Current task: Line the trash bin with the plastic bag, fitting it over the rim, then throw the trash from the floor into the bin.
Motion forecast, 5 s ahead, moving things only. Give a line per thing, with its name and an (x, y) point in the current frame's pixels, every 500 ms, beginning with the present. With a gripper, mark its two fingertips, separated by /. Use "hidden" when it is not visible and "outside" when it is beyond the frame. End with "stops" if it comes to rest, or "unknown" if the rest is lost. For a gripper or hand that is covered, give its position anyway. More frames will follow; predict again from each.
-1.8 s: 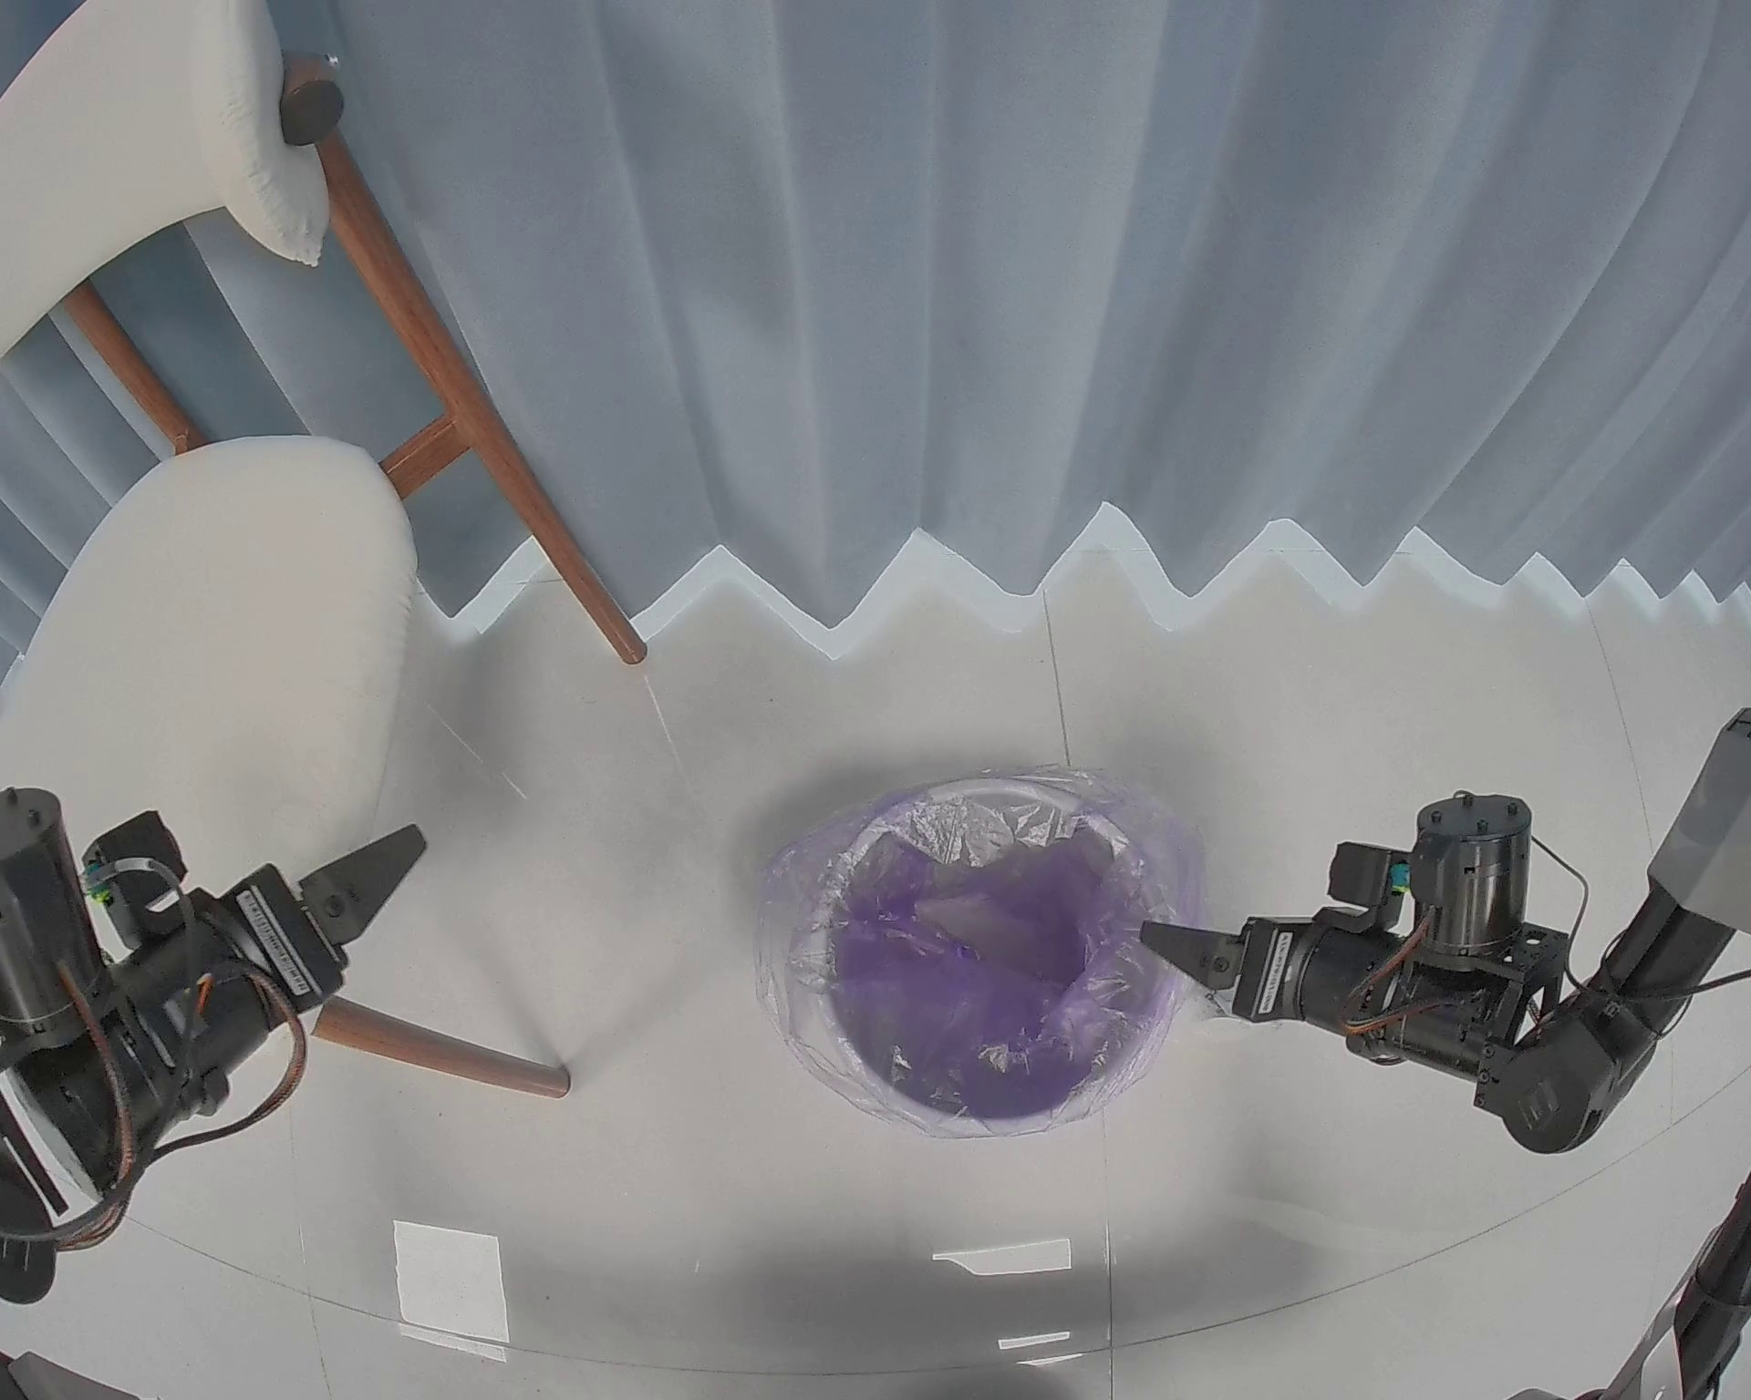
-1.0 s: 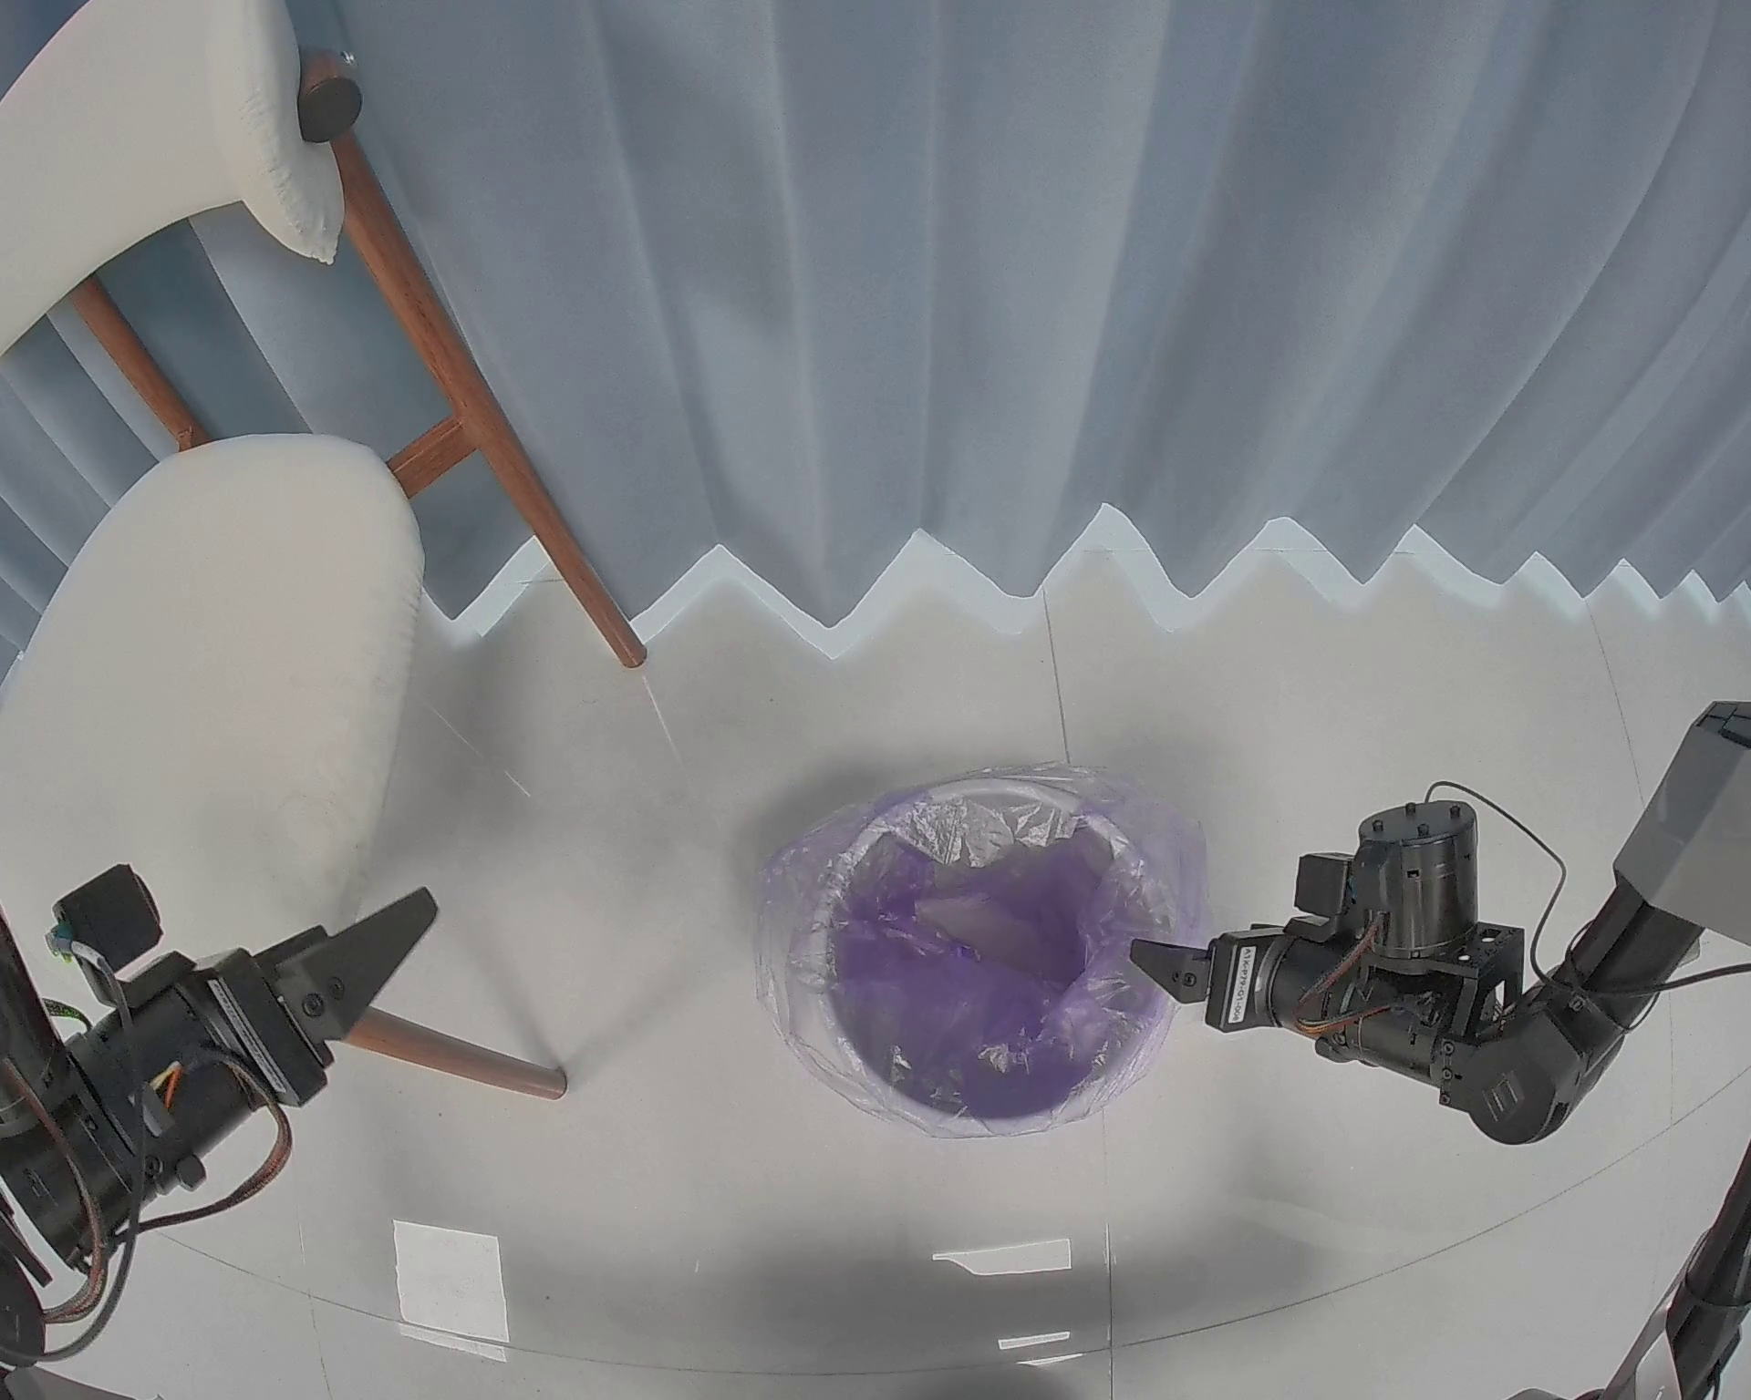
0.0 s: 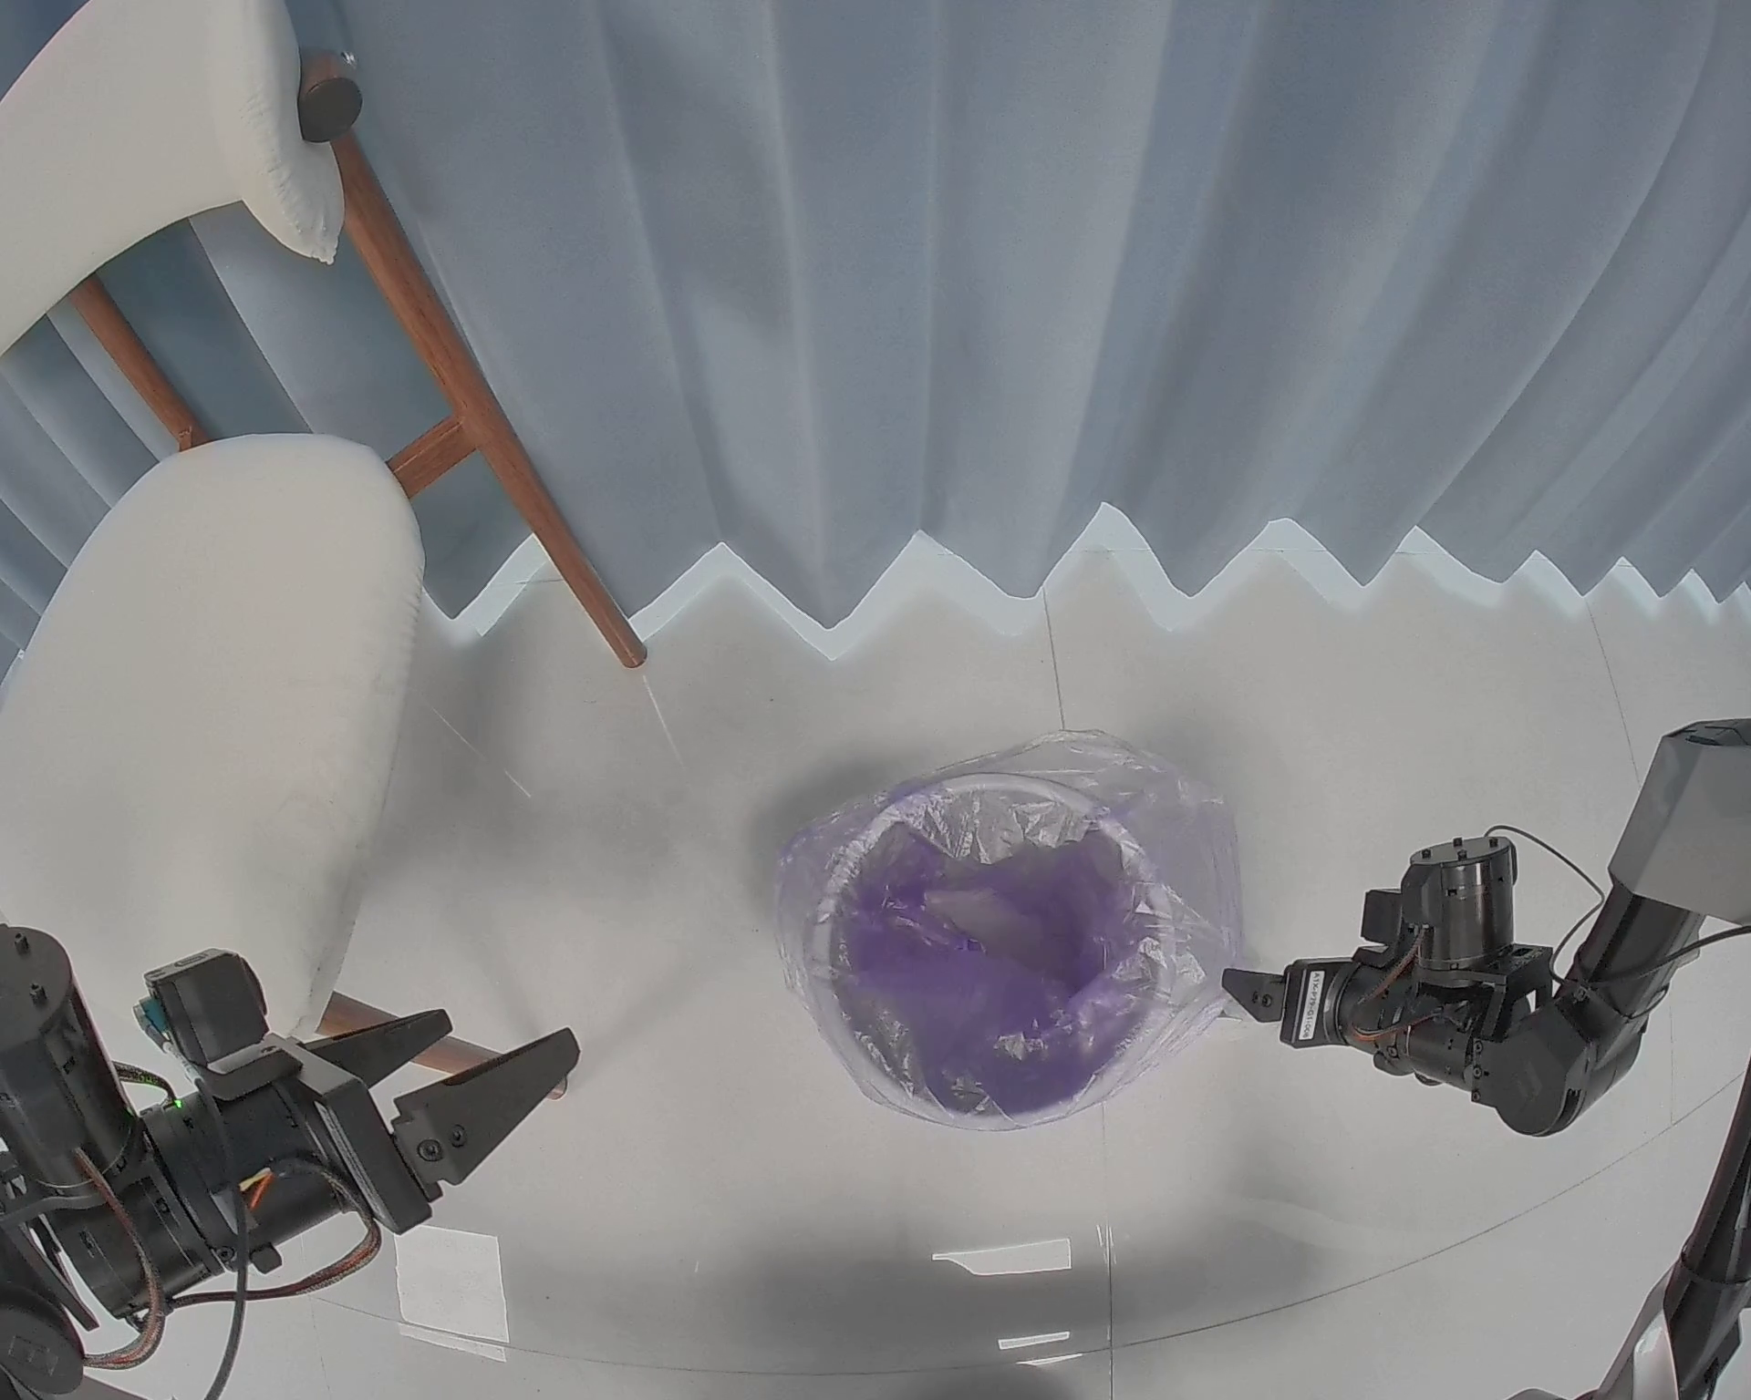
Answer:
white round trash bin: (988, 943) (993, 943) (993, 945) (993, 946) (993, 946) (993, 946) (990, 943) (990, 916) (1108, 878) (1177, 862) (1166, 854)
purple plastic bag: (1004, 932) (1001, 927) (994, 934) (988, 941) (988, 941) (988, 941) (990, 941) (993, 905) (1092, 874) (1151, 860) (1140, 855)
robot's left gripper: (446, 1019)/(566, 1046) (448, 1025)/(569, 1052) (437, 1044)/(558, 1074) (430, 1048)/(549, 1079) (421, 1046)/(538, 1075) (411, 1047)/(527, 1073) (413, 1040)/(527, 1067) (419, 1026)/(521, 1058) (470, 763)/(567, 739) (684, 763)/(807, 670) (813, 737)/(866, 703)
robot's right gripper: (1233, 983)/(1340, 976) (1215, 983)/(1320, 979) (1168, 995)/(1269, 990) (1209, 972)/(1306, 992) (1177, 927)/(1273, 967) (1082, 964)/(1196, 983) (1105, 989)/(1134, 993) (1147, 926)/(1163, 930) (1286, 866)/(1300, 874) (1387, 906)/(1397, 915) (1378, 896)/(1387, 906)

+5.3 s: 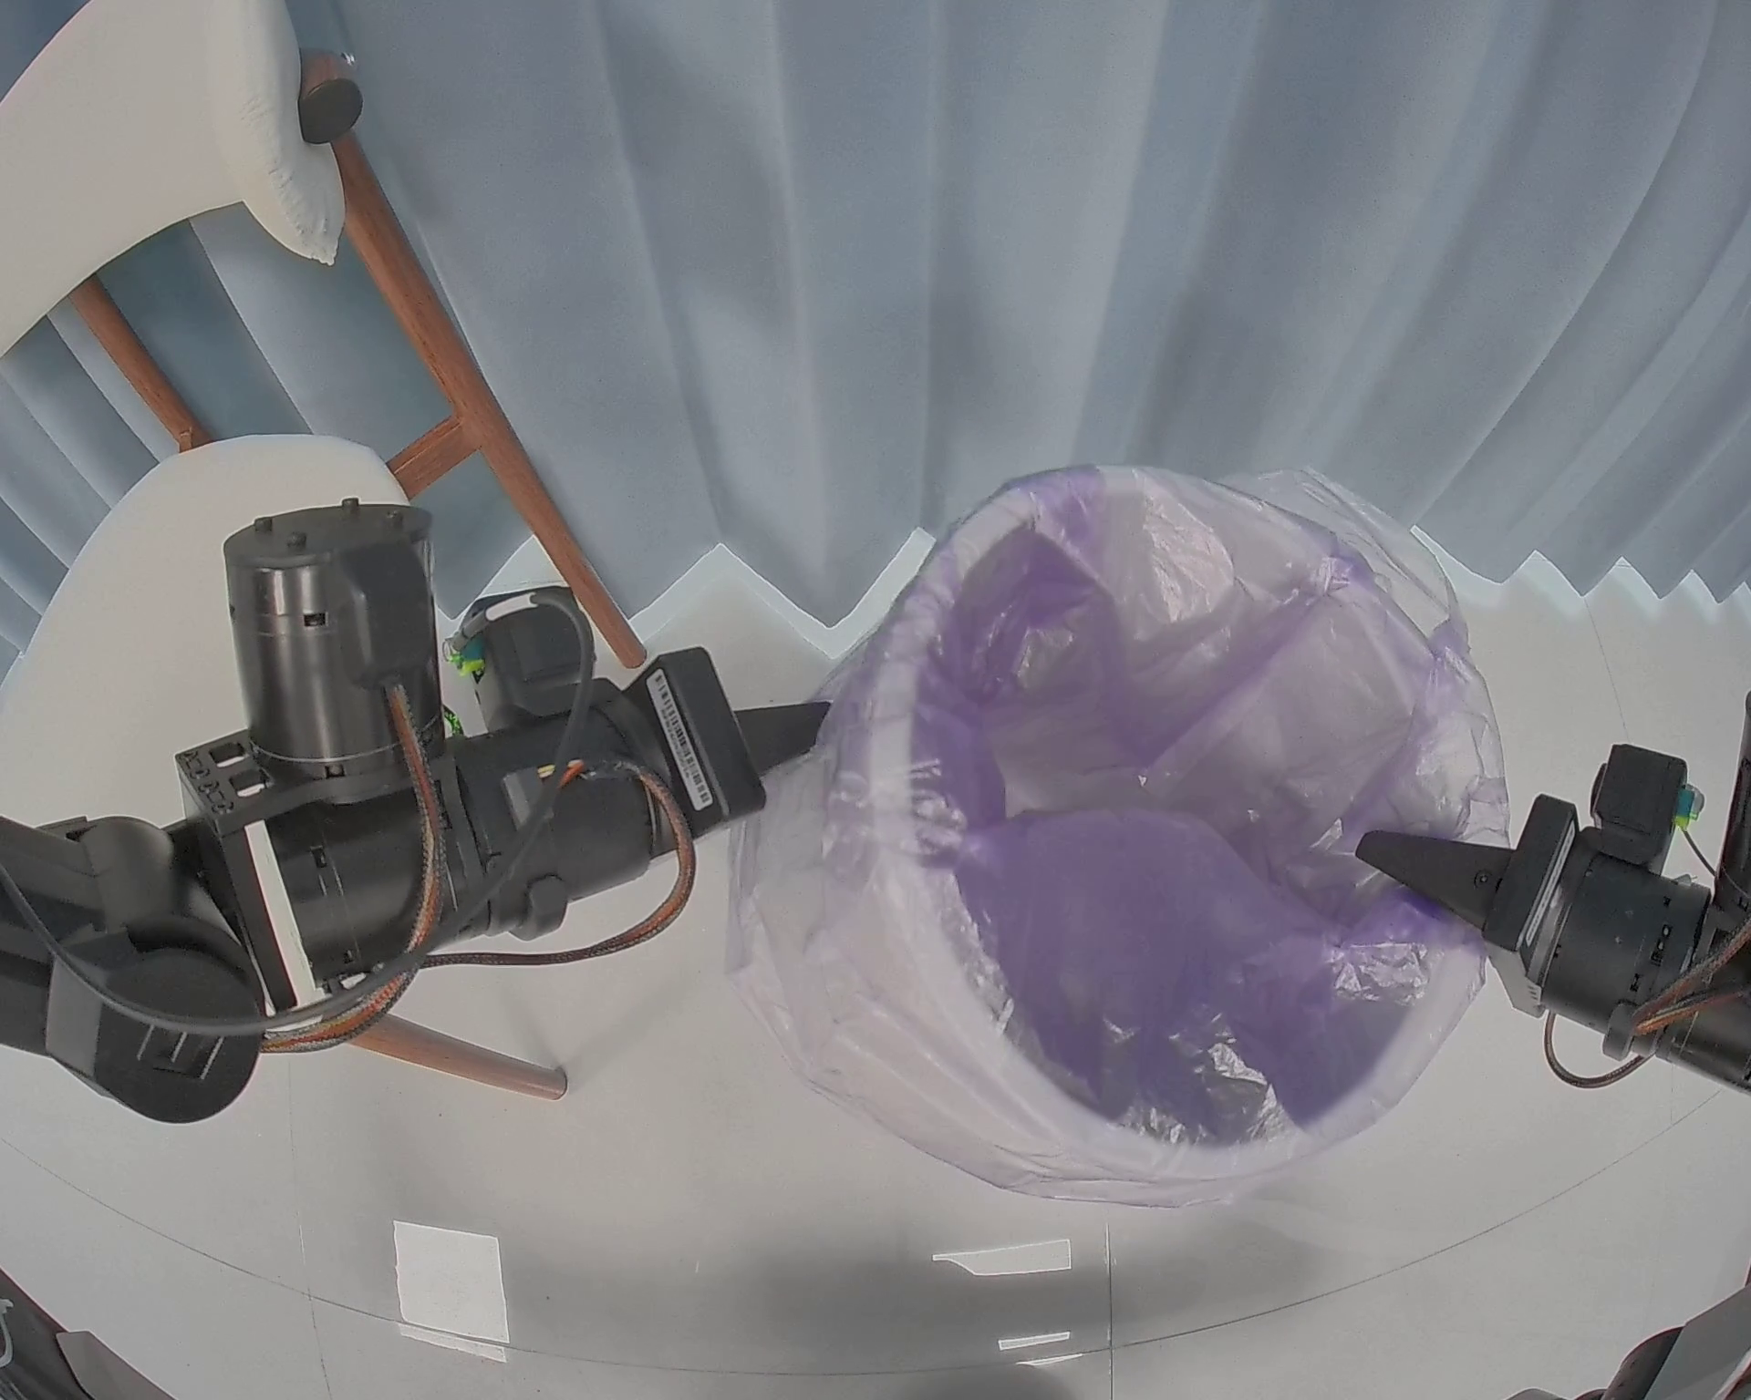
white round trash bin: (1155, 826) (1124, 771) (1087, 919) (1148, 1116) (1196, 1176) (1191, 1180) (1191, 1182) (1193, 1179) (1192, 1170) (1191, 1161) (1192, 1141)
purple plastic bag: (1127, 837) (1092, 790) (1077, 920) (1151, 1097) (1194, 1150) (1188, 1152) (1187, 1154) (1187, 1148) (1182, 1147) (1178, 1147) (1177, 1134)
robot's left gripper: (824, 724)/(831, 720) (736, 697)/(743, 693) (609, 667)/(736, 594) (558, 628)/(679, 551) (682, 843)/(812, 832) (842, 900)/(977, 930) (1003, 898)/(1147, 929) (1074, 872)/(1081, 872) (1044, 938)/(1050, 937) (1002, 925)/(1036, 922) (803, 825)/(926, 785)
robot's right gripper: (1370, 853)/(1379, 865) (1351, 795)/(1360, 811) (1324, 859)/(1336, 871) (1293, 1055)/(1302, 1037) (1296, 1007)/(1303, 987) (1290, 1021)/(1296, 1003) (1290, 1025)/(1297, 1006) (1294, 1021)/(1300, 1002) (1303, 999)/(1309, 981) (1308, 996)/(1314, 978) (1319, 988)/(1325, 972)

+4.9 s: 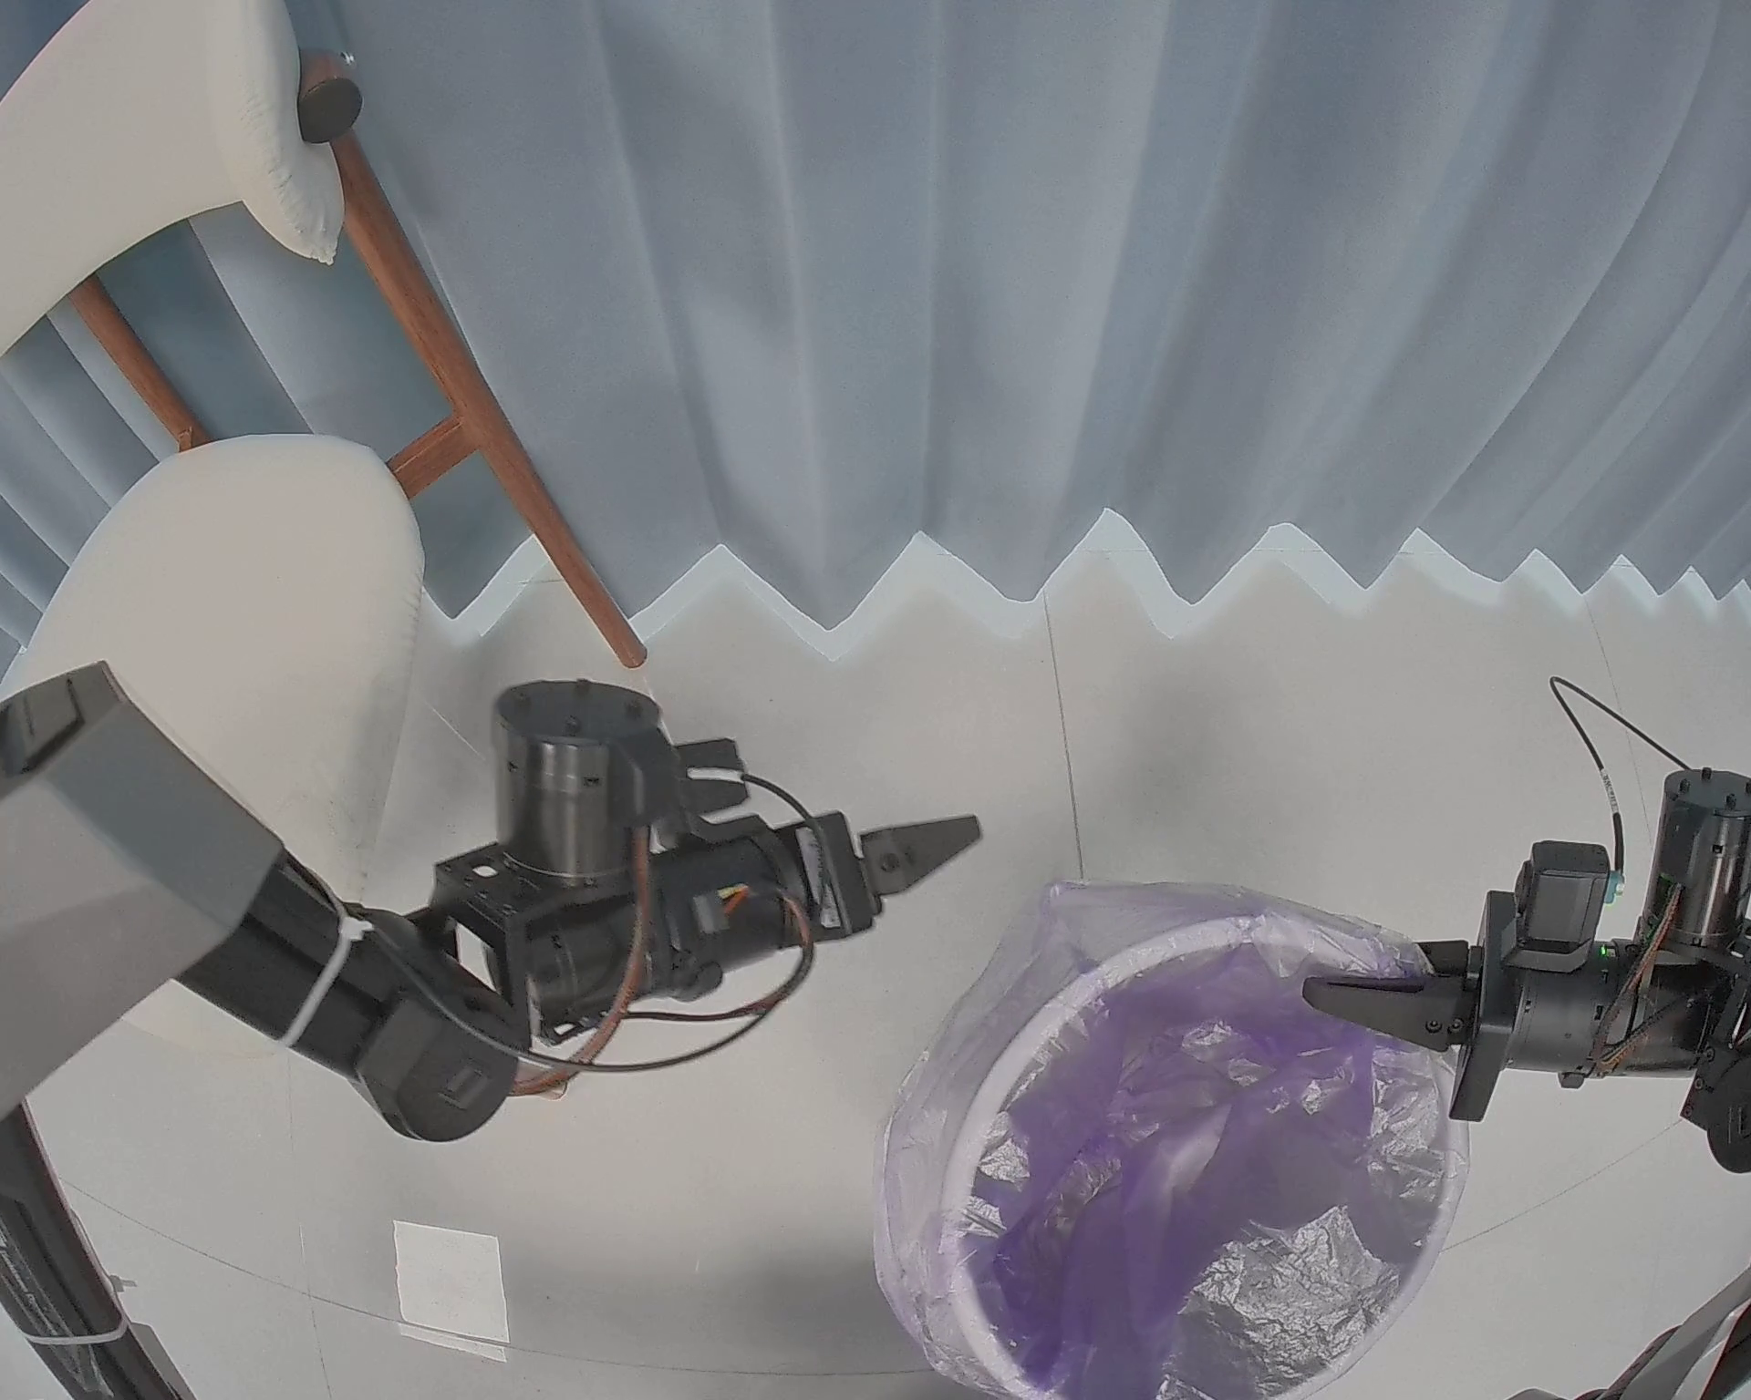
white round trash bin: (1190, 1154) (1197, 1090) (1172, 1082) (1160, 1036) (1119, 990) (1111, 979) (1068, 994) (1034, 1003) (1036, 984) (1029, 958) (1009, 918)
purple plastic bag: (1174, 1146) (1190, 1089) (1167, 1082) (1157, 1036) (1119, 990) (1111, 979) (1080, 976) (1055, 973) (1051, 972) (1046, 956) (1042, 918)
robot's left gripper: (844, 859)/(970, 827) (691, 800)/(827, 742) (643, 800)/(814, 823) (711, 922)/(903, 983) (816, 985)/(1008, 1045) (881, 1016)/(955, 1034) (901, 1015)/(923, 1019) (831, 964)/(852, 966) (834, 955)/(855, 957) (835, 928)/(856, 930) (803, 877)/(823, 877)
robot's right gripper: (1314, 991)/(1320, 974) (1339, 936)/(1348, 925) (1311, 928)/(1323, 920) (1307, 888)/(1320, 881) (1265, 841)/(1279, 834) (1256, 828)/(1270, 822) (1239, 825)/(1294, 803) (1257, 942)/(1353, 893) (1256, 838)/(1353, 810) (1228, 789)/(1291, 826) (1311, 830)/(1316, 905)

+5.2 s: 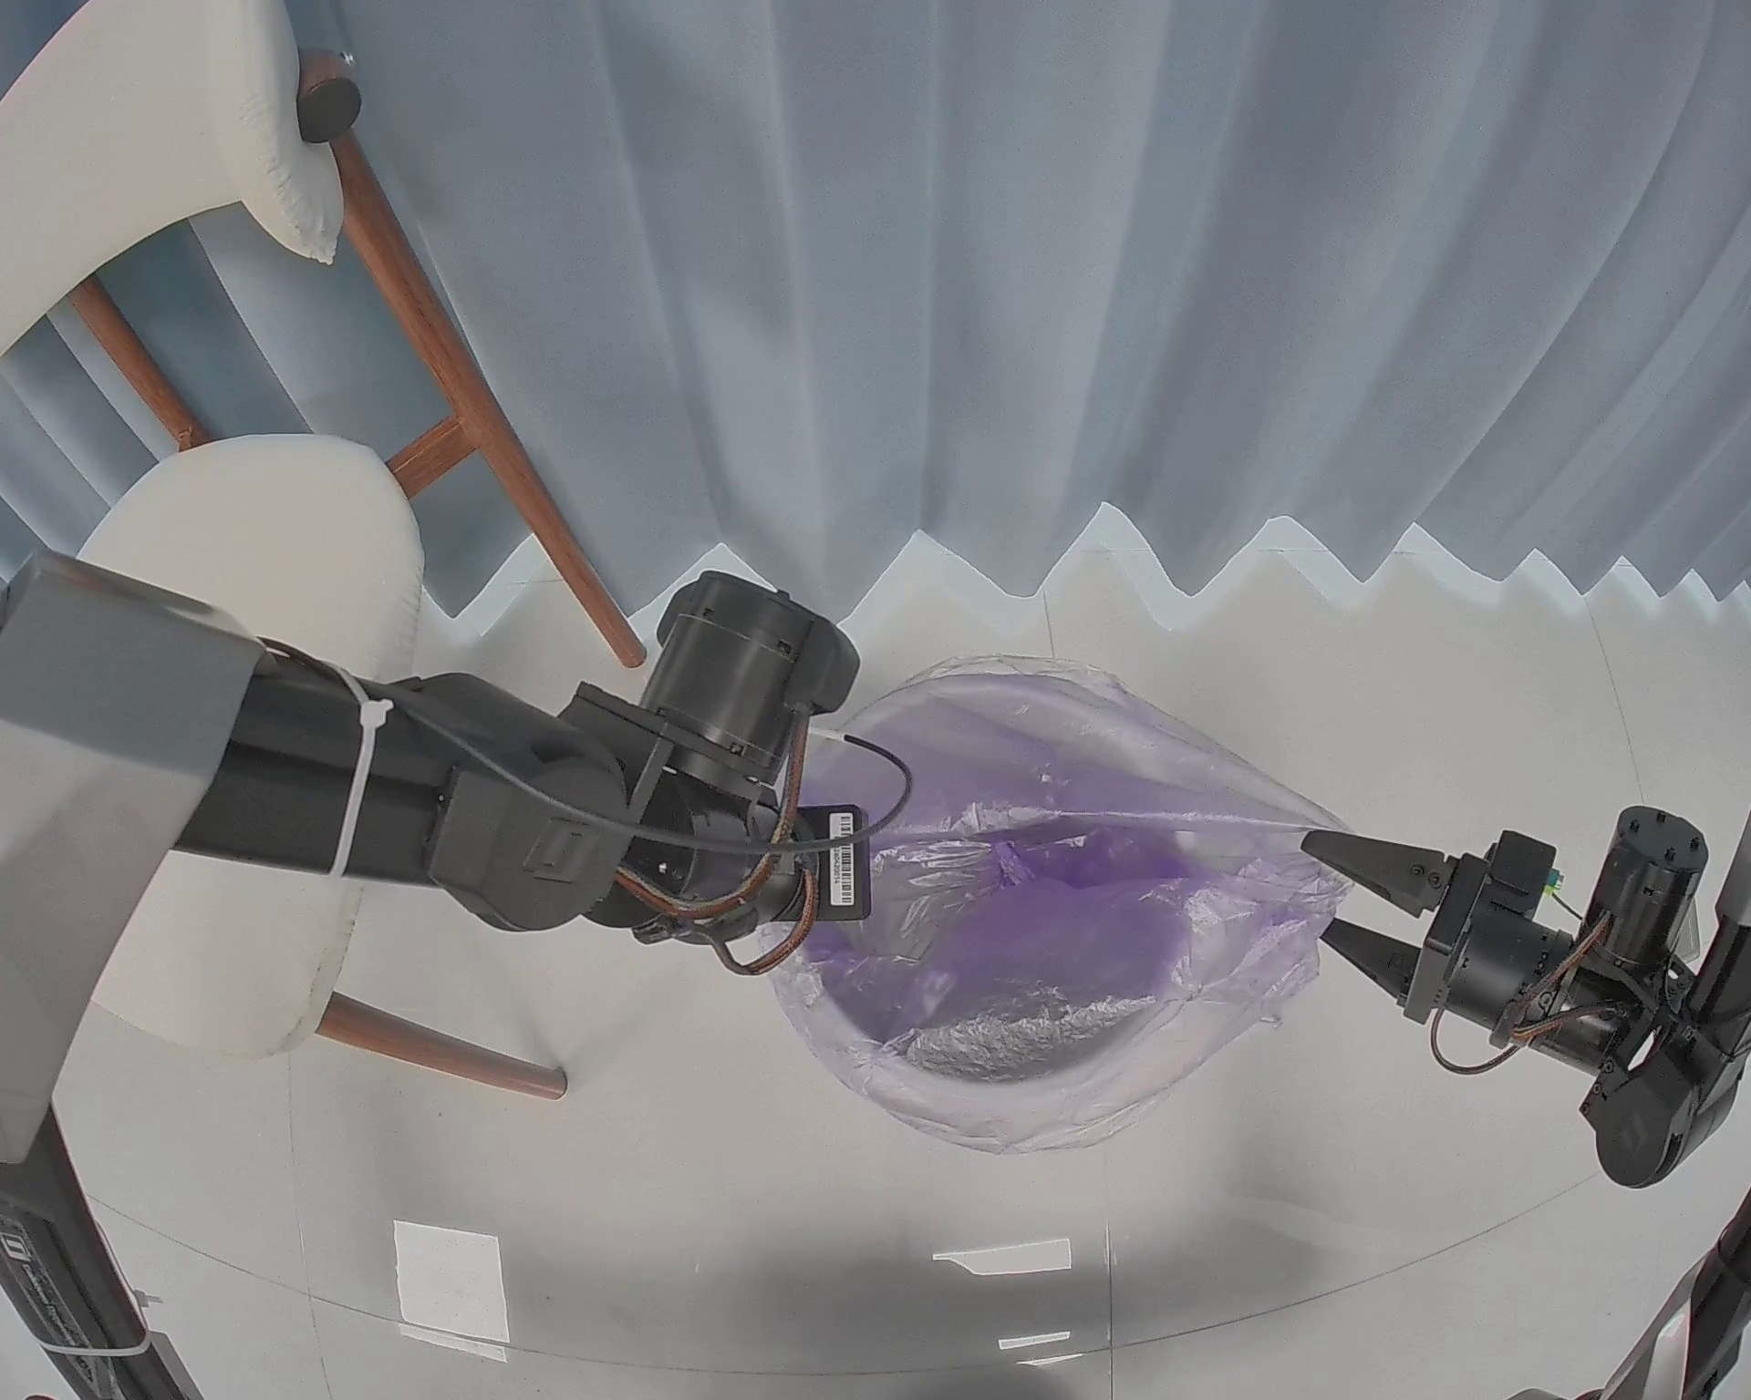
white round trash bin: (1001, 902) (1034, 921) (1020, 916) (993, 893) (975, 886) (1026, 862) (1079, 869) (1098, 883) (1109, 901) (1068, 871) (1014, 828)
purple plastic bag: (1040, 902) (1048, 919) (1026, 916) (1019, 895) (996, 887) (1047, 857) (1105, 868) (1112, 883) (1124, 910) (1082, 886) (1025, 847)
robot's left gripper: (798, 873)/(819, 873) (832, 884)/(853, 884) (820, 881)/(841, 880) (780, 870)/(800, 869) (761, 865)/(780, 864) (794, 832)/(815, 830) (855, 831)/(877, 829) (886, 810)/(909, 804) (888, 795)/(911, 788) (834, 801)/(856, 798) (810, 781)/(830, 779)
robot's right gripper: (1310, 852)/(1316, 930) (1235, 857)/(1266, 881) (1220, 923)/(1276, 816) (1260, 854)/(1298, 765) (1369, 799)/(1336, 822) (1396, 818)/(1401, 818) (1287, 862)/(1319, 837) (1239, 926)/(1296, 887) (1241, 910)/(1310, 887) (1321, 913)/(1370, 905) (1419, 866)/(1484, 876)

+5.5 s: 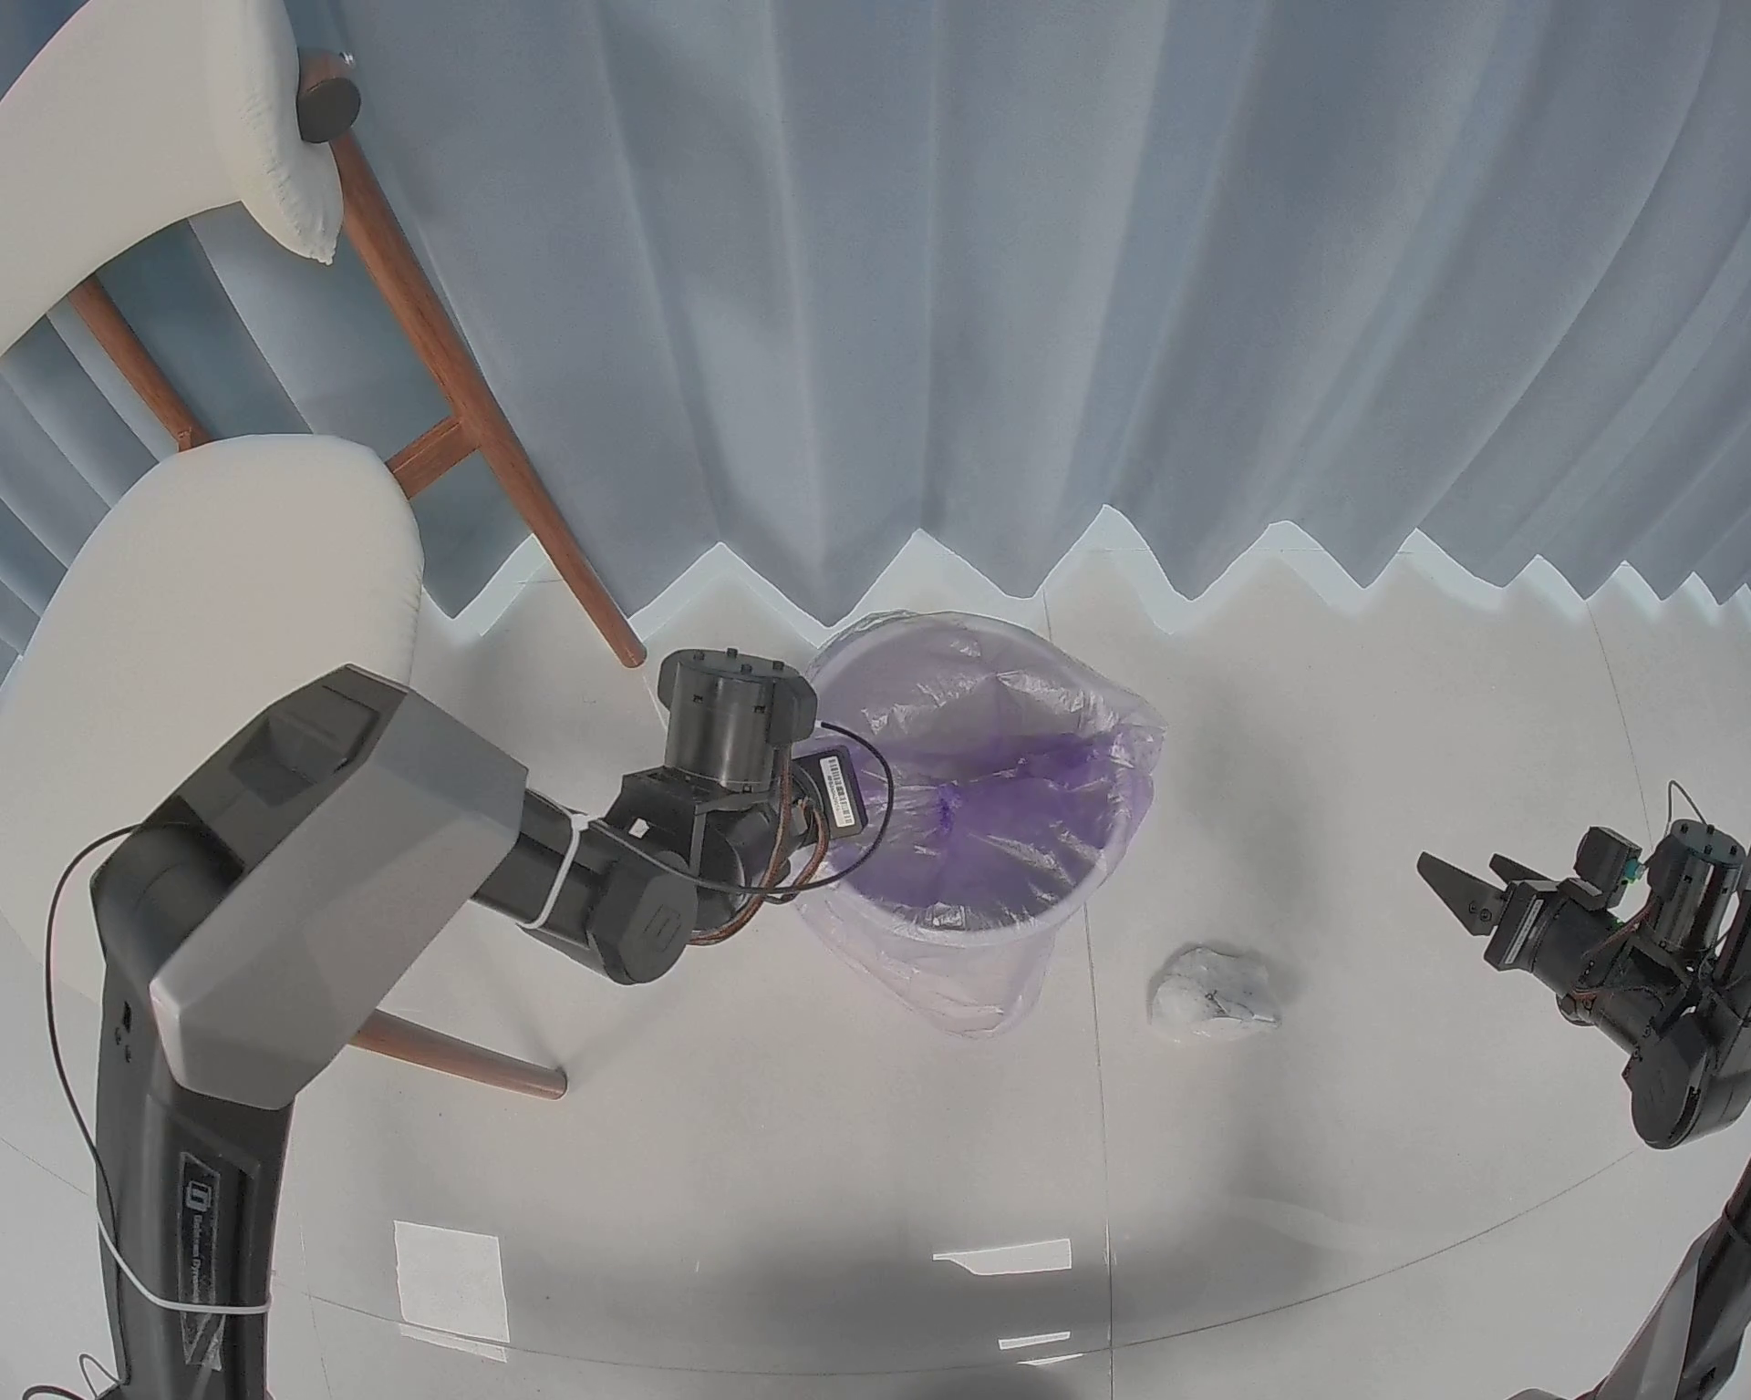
white round trash bin: (960, 785) (960, 785) (958, 785) (958, 785) (958, 785) (958, 785) (958, 785) (958, 785) (958, 785) (955, 750) (952, 702)
purple plastic bag: (968, 809) (968, 809) (966, 809) (966, 809) (966, 809) (966, 809) (966, 809) (966, 809) (966, 809) (963, 772) (960, 721)
crumpled white trash: (1212, 993) (1212, 993) (1212, 993) (1212, 993) (1212, 993) (1219, 989) (1227, 981) (1235, 961) (1237, 957) (1236, 927) (1234, 884)
robot's left gripper: (801, 775)/(817, 771) (735, 816)/(858, 782) (673, 792)/(830, 758) (509, 769)/(670, 728) (444, 750)/(597, 703) (438, 735)/(595, 698) (416, 735)/(569, 696) (403, 730)/(555, 691) (359, 726)/(501, 683) (304, 775)/(430, 749) (264, 719)/(387, 685)
robot's right gripper: (1427, 870)/(1496, 873) (1421, 887)/(1492, 887) (1358, 948)/(1439, 936) (1213, 1049)/(1293, 998) (1207, 1054)/(1282, 1006) (1221, 1023)/(1287, 983) (1254, 1006)/(1258, 1004) (1249, 891)/(1254, 890) (1279, 933)/(1347, 899) (1257, 977)/(1330, 918) (1237, 939)/(1300, 892)

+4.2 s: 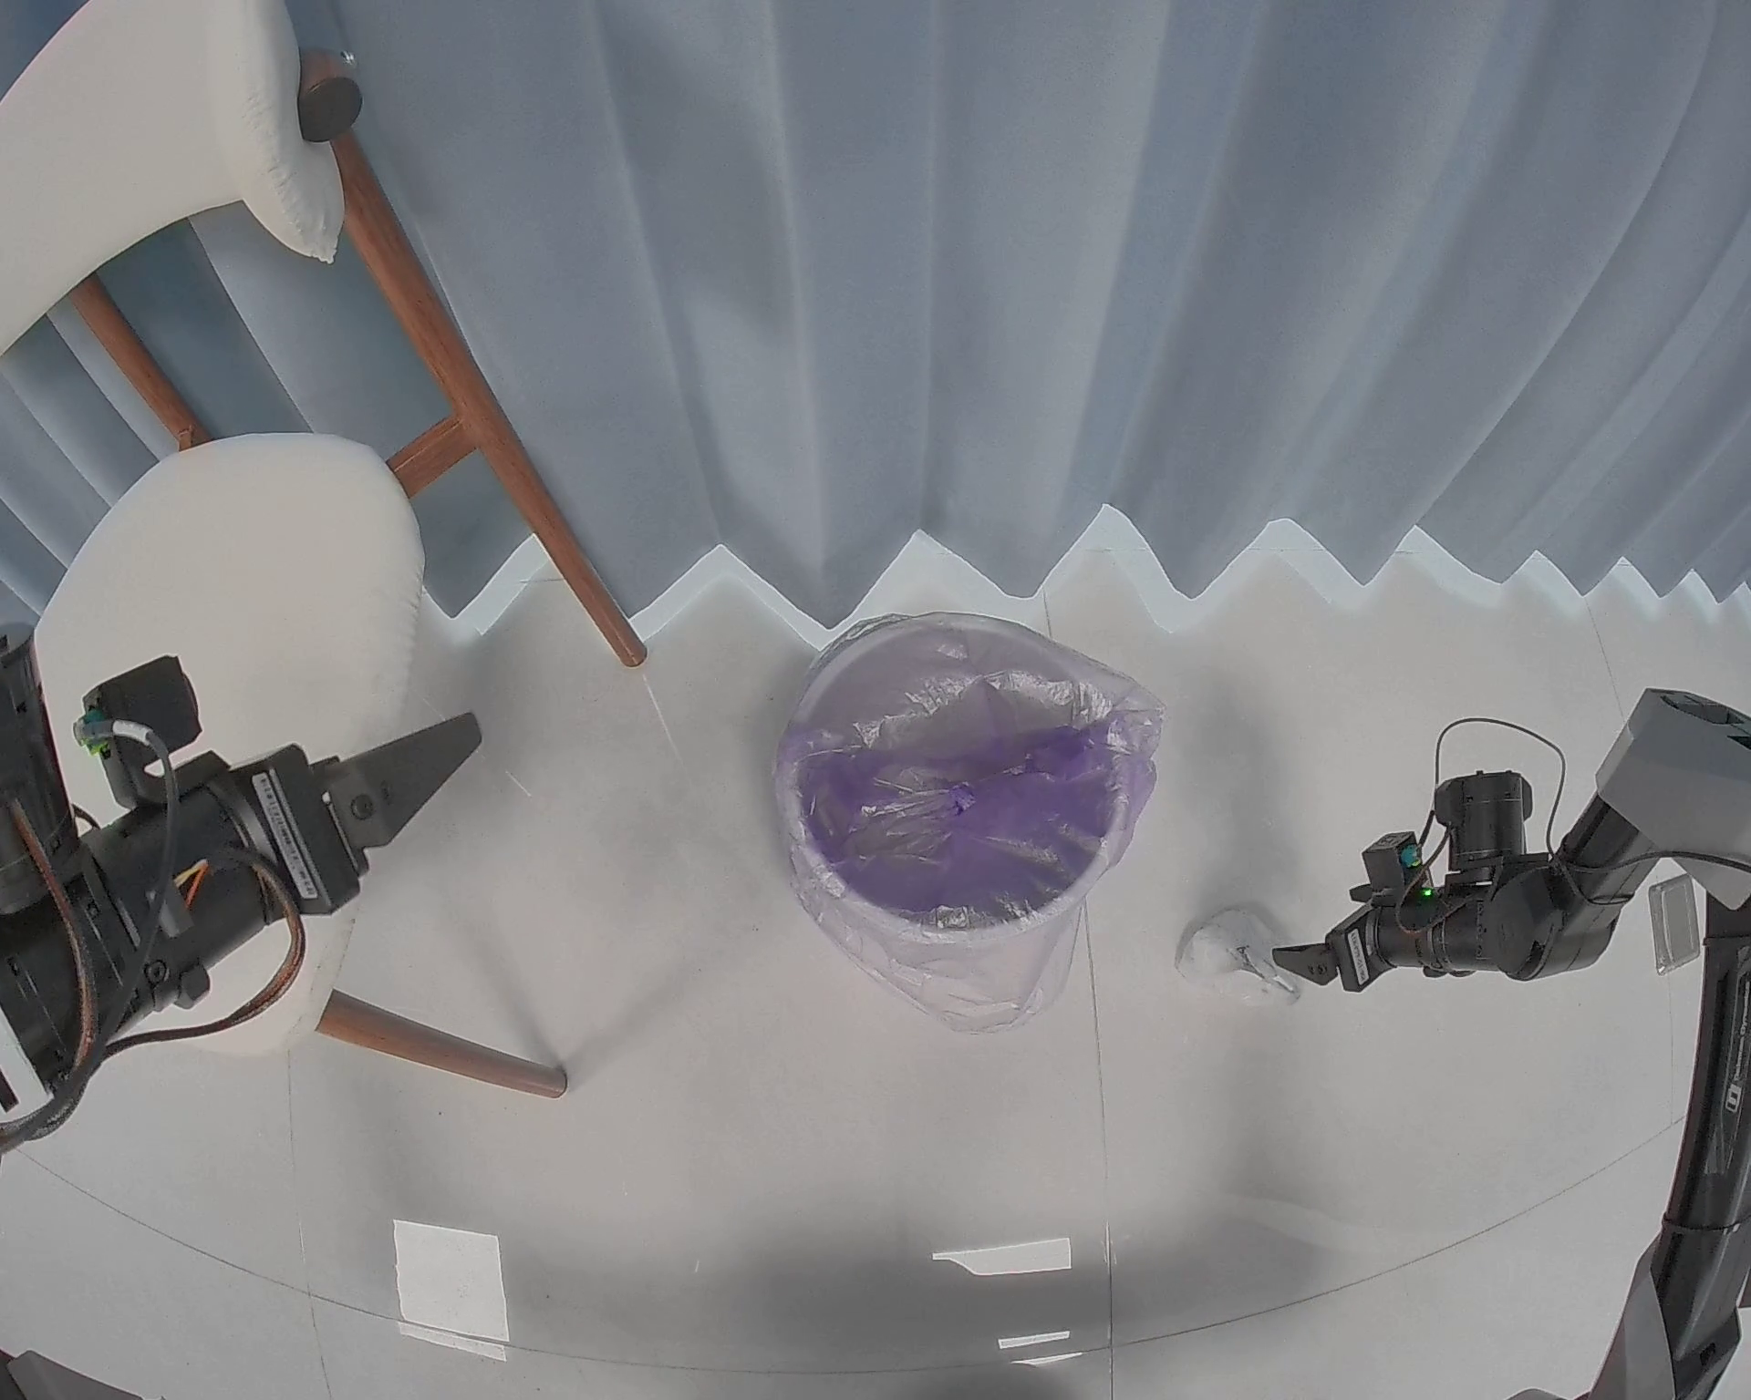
white round trash bin: (958, 785) (954, 726) (952, 701) (952, 700) (952, 700) (952, 700) (952, 700) (952, 700) (951, 699) (945, 690) (938, 678)
purple plastic bag: (966, 809) (962, 747) (960, 720) (960, 719) (960, 719) (960, 719) (960, 719) (960, 719) (959, 718) (952, 709) (944, 697)
crumpled white trash: (1237, 957) (1235, 906) (1234, 879) (1280, 819) (1296, 786) (1272, 793) (1079, 649) (960, 604) (945, 657) (932, 608) (936, 552)
robot's left gripper: (340, 764)/(470, 731) (280, 749)/(405, 722) (257, 708)/(379, 671) (229, 678)/(347, 633) (176, 690)/(285, 642) (123, 736)/(221, 690) (105, 741)/(201, 694) (95, 764)/(191, 715) (90, 793)/(186, 746) (82, 796)/(180, 752) (80, 802)/(179, 759)
robot's right gripper: (1281, 957)/(1356, 902) (1245, 975)/(1318, 917) (1254, 886)/(1268, 876) (1290, 853)/(1296, 850) (1411, 674)/(1418, 674) (1325, 799)/(1331, 795) (1091, 611)/(1099, 608) (989, 612)/(998, 609) (979, 701)/(987, 698) (957, 614)/(966, 612) (973, 627)/(981, 624)

